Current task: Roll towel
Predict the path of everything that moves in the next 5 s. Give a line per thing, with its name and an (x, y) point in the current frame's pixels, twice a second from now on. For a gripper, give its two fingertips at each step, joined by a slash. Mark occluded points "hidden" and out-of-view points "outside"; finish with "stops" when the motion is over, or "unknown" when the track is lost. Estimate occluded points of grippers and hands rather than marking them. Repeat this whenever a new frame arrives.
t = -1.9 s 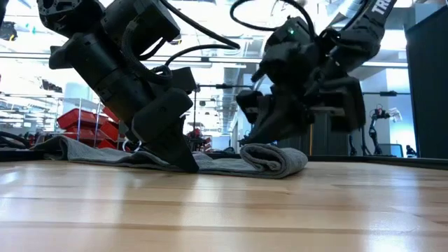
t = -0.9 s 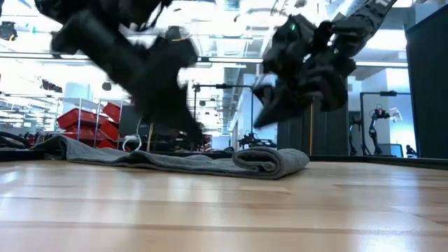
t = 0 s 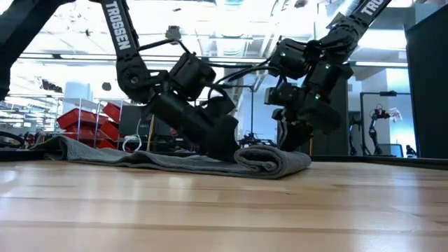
left gripper: (243, 160)/(246, 157) (245, 161)/(248, 158) (245, 161)/(248, 158) (245, 161)/(248, 158) (245, 161)/(248, 158) (244, 161)/(247, 158) (243, 161)/(246, 158) (240, 137)/(245, 133) (232, 162)/(236, 158) (241, 170)/(245, 166) (245, 170)/(249, 167)
right gripper: (283, 153)/(278, 150) (281, 150)/(277, 147) (281, 150)/(277, 148) (288, 154)/(283, 152) (276, 136)/(272, 133) (258, 122)/(254, 118) (253, 149)/(248, 145) (288, 138)/(283, 134) (306, 168)/(300, 164) (287, 167)/(281, 163) (283, 135)/(278, 131)

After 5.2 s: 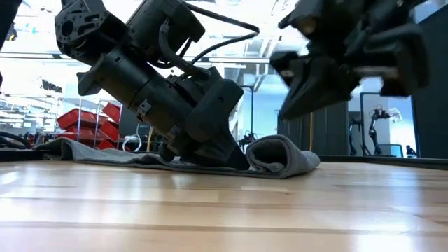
grey towel: (190, 160) (186, 160) (182, 160) (181, 160) stops
left gripper: (246, 170)/(249, 167) (241, 170)/(245, 166) (237, 169)/(240, 166) (234, 169)/(238, 165) (234, 169)/(237, 165) (234, 169)/(237, 165) (233, 169)/(237, 165) (233, 169)/(237, 165) (234, 169)/(238, 165) (235, 169)/(239, 166) (215, 163)/(219, 160)
right gripper: (283, 120)/(279, 116) (277, 135)/(272, 131) (271, 145)/(266, 141) (269, 131)/(265, 127) (250, 159)/(245, 154) (253, 161)/(247, 156) (258, 161)/(252, 156) (262, 155)/(257, 151) (254, 150)/(250, 146) (242, 148)/(237, 145) (239, 147)/(235, 144)

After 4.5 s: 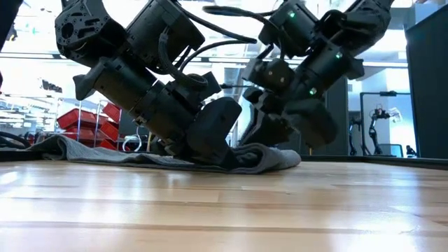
grey towel: (177, 160) (178, 160) (178, 160) (181, 160) (183, 160) (197, 162) (198, 162) (197, 162) (199, 163) (202, 163) (206, 164)
left gripper: (235, 169)/(239, 166) (215, 163)/(219, 160) (194, 157)/(199, 154) (182, 163)/(186, 160) (171, 173)/(176, 169) (154, 166)/(158, 162) (151, 143)/(156, 140) (152, 166)/(157, 163) (150, 165)/(155, 163) (157, 156)/(162, 153) (196, 138)/(200, 135)
right gripper: (242, 148)/(237, 145) (239, 147)/(235, 144) (236, 147)/(232, 143) (232, 155)/(228, 152) (227, 166)/(223, 163) (235, 168)/(231, 165) (233, 168)/(228, 165) (234, 163)/(230, 160) (236, 139)/(233, 135) (242, 124)/(238, 121) (253, 147)/(249, 144)

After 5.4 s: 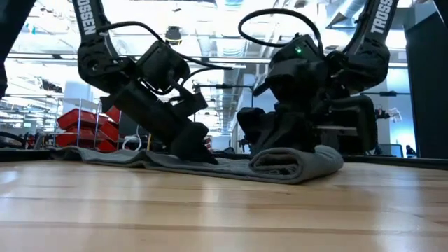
left gripper: (214, 165)/(218, 162) (212, 165)/(216, 162) (213, 150)/(217, 148) (224, 141)/(228, 138) (240, 146)/(244, 143) (255, 110)/(259, 106) (261, 123)/(265, 119) (265, 149)/(270, 146) (266, 160)/(271, 157) stops
right gripper: (254, 162)/(249, 158) (255, 141)/(251, 138) (270, 128)/(266, 125) (298, 139)/(294, 136) (320, 153)/(316, 150) (355, 142)/(351, 139) (348, 154)/(343, 151) (330, 172)/(324, 169) (310, 178)/(304, 175) (306, 177)/(300, 173) (311, 177)/(306, 174)

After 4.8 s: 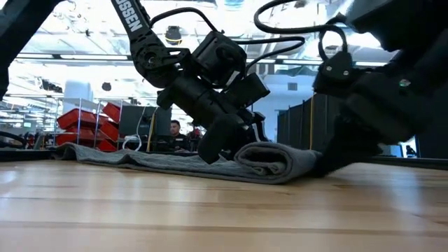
grey towel: (205, 164) (204, 164) (201, 163) (206, 164) (201, 163) (198, 162) (195, 162) (194, 161) (192, 159) (187, 157) (183, 156)
left gripper: (266, 160)/(271, 157) (266, 160)/(271, 157) (266, 160)/(271, 157) (266, 160)/(271, 157) (266, 160)/(271, 157) (270, 153)/(275, 150) (272, 142)/(277, 139) (247, 127)/(252, 123) (239, 118)/(244, 114) (235, 91)/(240, 87) (237, 78)/(241, 73)
right gripper: (311, 177)/(306, 174) (311, 177)/(306, 174) (302, 159)/(297, 153) (327, 178)/(322, 174) (300, 176)/(294, 172) (297, 176)/(292, 172) (295, 176)/(290, 172) (290, 171)/(285, 168) (278, 158)/(274, 154) (266, 153)/(262, 148) (256, 152)/(251, 147)

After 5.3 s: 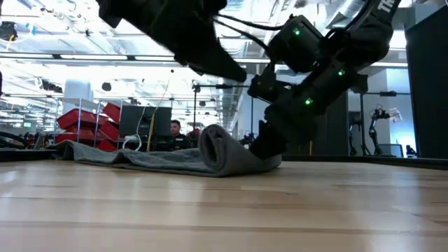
grey towel: (181, 157) (180, 157) (176, 160) (176, 160) (177, 161) (178, 160) (179, 161) (183, 162) (199, 166) (211, 169) (214, 169)
left gripper: (242, 82)/(246, 76) (230, 134)/(234, 130) (206, 153)/(211, 150) (198, 155)/(204, 152) (199, 154)/(205, 151) (213, 146)/(217, 143) (208, 123)/(212, 120) (203, 86)/(208, 82) (199, 117)/(203, 113) (201, 160)/(207, 157) (209, 173)/(214, 171)
right gripper: (251, 157)/(246, 152) (243, 147)/(238, 143) (255, 135)/(252, 132) (253, 157)/(249, 153) (257, 130)/(254, 127) (261, 135)/(258, 132) (239, 134)/(236, 130) (242, 151)/(238, 147) (259, 142)/(254, 137) (268, 134)/(263, 128) (263, 143)/(258, 135)

